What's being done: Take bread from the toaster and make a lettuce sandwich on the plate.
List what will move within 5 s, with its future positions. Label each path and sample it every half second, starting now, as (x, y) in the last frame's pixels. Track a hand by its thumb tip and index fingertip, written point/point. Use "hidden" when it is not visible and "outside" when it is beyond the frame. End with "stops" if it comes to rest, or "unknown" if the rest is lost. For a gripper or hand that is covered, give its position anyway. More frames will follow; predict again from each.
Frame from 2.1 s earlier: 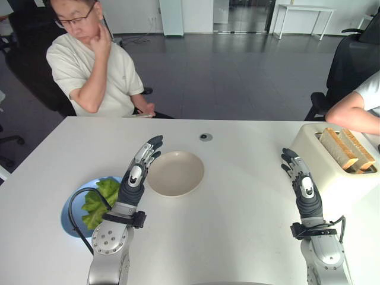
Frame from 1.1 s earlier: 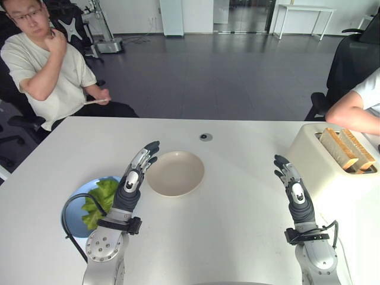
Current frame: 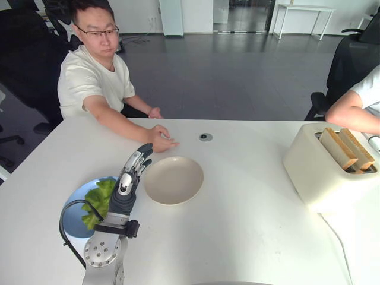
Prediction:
bread slice: (354, 156) (357, 154) (356, 151) (332, 123) (237, 136) (180, 170) (178, 180) stops
green lettuce leaf: (102, 202) (102, 202) (102, 202) (102, 202) (102, 202) (102, 202) (102, 202) (102, 202) (107, 196) (132, 167) (173, 161)
smartphone: hidden (147, 116) (121, 109) (105, 107) (79, 91) (61, 80) stops
left robot hand: (123, 191)/(152, 144) (117, 192)/(145, 144) (113, 195)/(142, 145) (118, 194)/(146, 143) (124, 187)/(152, 137) (126, 183)/(154, 133) (121, 191)/(138, 148) (112, 204)/(112, 172) (109, 208)/(96, 184) (128, 174)/(122, 147) (168, 159)/(167, 134)
right robot hand: (369, 139)/(379, 128) (365, 163)/(379, 146) (361, 160)/(376, 138) (344, 117)/(361, 99) (250, 123)/(261, 111) (188, 146)/(195, 146) (213, 155)/(213, 151) (261, 165)/(249, 146) (302, 173)/(278, 140) (308, 168)/(284, 135) (324, 156)/(299, 120)
human hand on the left: (168, 137)/(179, 143) (114, 80)/(118, 87) (70, 87)/(74, 93) (53, 88)/(56, 94) (55, 104)/(58, 109) (58, 114)/(61, 117) (58, 115)/(61, 118) (60, 116)/(62, 119) (61, 116)/(63, 118) (63, 114)/(65, 117) (58, 106)/(63, 110)
human hand on the right: (158, 109)/(163, 118) (152, 103)/(158, 113) (128, 97)/(133, 106) (112, 95)/(117, 103) (87, 80)/(93, 87) (70, 70)/(78, 76) (68, 70)/(76, 75) (67, 71)/(75, 76) (66, 73)/(75, 77) (66, 73)/(78, 77) (68, 77)/(79, 80)

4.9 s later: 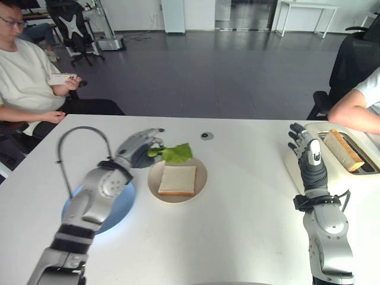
beige plate: (176, 179) (176, 179) (176, 179) (176, 179) (176, 179) (176, 179) (176, 179) (176, 179) (176, 179) (183, 155) (185, 144)
bread slice: (178, 180) (178, 180) (178, 180) (178, 180) (178, 180) (178, 180) (178, 180) (178, 180) (178, 180) (184, 157) (187, 145)
bread slice: (341, 154) (341, 154) (341, 154) (345, 131) (348, 108) (233, 148) (178, 175) (180, 177) (180, 177) (186, 155) (189, 142)
green lettuce leaf: (172, 153) (174, 191) (174, 191) (174, 191) (174, 191) (174, 191) (173, 191) (173, 191) (173, 191) (176, 164) (177, 150)
smartphone: (62, 79) (58, 86) (61, 90) (61, 90) (61, 90) (61, 88) (61, 87) (62, 87) (62, 91) (63, 90) (66, 89)
left robot hand: (163, 155)/(164, 130) (187, 173)/(180, 152) (164, 147)/(157, 123) (141, 153)/(151, 121) (119, 160)/(145, 118) (119, 163)/(147, 118) (124, 167)/(152, 119) (142, 189)/(183, 146) (165, 228)/(176, 212) (175, 191)/(176, 183) (179, 174)/(181, 160)
right robot hand: (316, 159)/(292, 125) (354, 143)/(327, 102) (364, 133)/(379, 129) (362, 123)/(377, 118) (360, 114)/(374, 107) (243, 143)/(246, 135) (180, 148)/(184, 148) (209, 140)/(190, 139) (204, 214)/(197, 205) (192, 192)/(191, 182) (212, 172)/(212, 157)
human hand on the left: (62, 112)/(65, 115) (39, 81)/(55, 88) (55, 90)/(58, 98) (52, 91)/(56, 97) (49, 91)/(54, 97) (50, 91)/(56, 96) (49, 89)/(55, 94) (48, 88)/(55, 92) (52, 91)/(57, 96) (50, 92)/(57, 96) (49, 89)/(60, 95)
human hand on the right: (69, 77)/(80, 79) (61, 78)/(74, 85) (60, 76)/(72, 83) (61, 79)/(72, 84) (62, 82)/(73, 86) (60, 78)/(73, 83) (61, 78)/(74, 82) (61, 78)/(75, 83) (61, 83)/(73, 86) (62, 83)/(74, 86) (63, 81)/(77, 84)

